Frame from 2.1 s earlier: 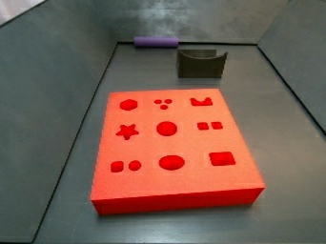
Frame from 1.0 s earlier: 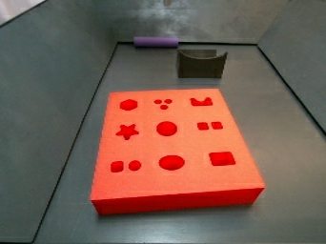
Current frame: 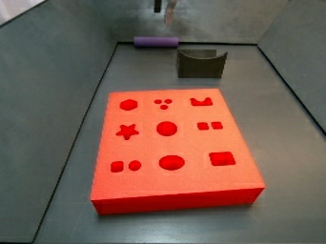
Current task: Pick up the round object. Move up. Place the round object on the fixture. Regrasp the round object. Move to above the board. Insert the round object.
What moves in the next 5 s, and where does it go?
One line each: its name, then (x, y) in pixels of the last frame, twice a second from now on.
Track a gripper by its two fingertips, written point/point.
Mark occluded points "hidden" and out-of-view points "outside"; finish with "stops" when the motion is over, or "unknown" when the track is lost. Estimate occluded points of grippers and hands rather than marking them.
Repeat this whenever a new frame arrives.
purple cylinder: (156, 42) (156, 42) (156, 42) (154, 43) (154, 45) (154, 47) (155, 44) (156, 41) (157, 30) (157, 16) (156, 2)
gripper: (170, 24)/(160, 15) (175, 38)/(171, 28) (169, 41)/(168, 31) (156, 51)/(155, 41) (150, 57)/(149, 46) (150, 55)/(149, 49) (150, 52)/(150, 48) (151, 49)/(151, 45) (152, 37)/(151, 33) (152, 26)/(151, 22) (151, 3)/outside

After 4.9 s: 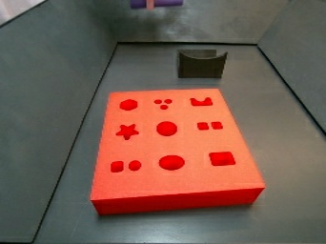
purple cylinder: (156, 2) hidden hidden hidden (196, 1) (208, 2) (204, 3) (204, 18) (203, 33) (204, 44) (204, 50)
gripper: (151, 8)/(151, 4) outside outside outside outside (218, 5)/(201, 8) (217, 6)/(201, 8) (215, 10)/(200, 11) (212, 40)/(197, 40) (212, 50)/(198, 49) (219, 51)/(192, 51)

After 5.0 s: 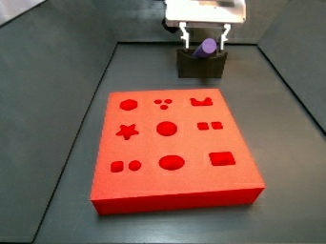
gripper: (219, 51)/(192, 51) (226, 35)/(193, 34) (232, 8)/(196, 7) outside outside outside outside outside outside stops

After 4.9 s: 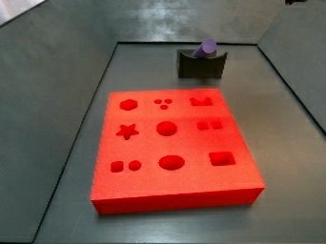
purple cylinder: (204, 50) (204, 50) (204, 50) (203, 50) (204, 36) (205, 14) (198, 2) (188, 0) (179, 1) (159, 7) (152, 11)
gripper: outside (230, 5)/(192, 2) (224, 31)/(190, 30) (214, 50)/(196, 50) (214, 34)/(199, 35) (217, 6)/(201, 7) outside outside outside outside outside

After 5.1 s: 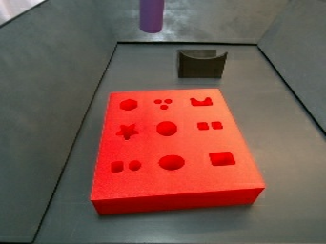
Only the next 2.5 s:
purple cylinder: (151, 11) (160, 33) (167, 54) (166, 72) (164, 90) (164, 105)
gripper: outside outside (183, 42)/(156, 40) (182, 67)/(156, 65) (182, 79)/(157, 77) (180, 101)/(155, 98)

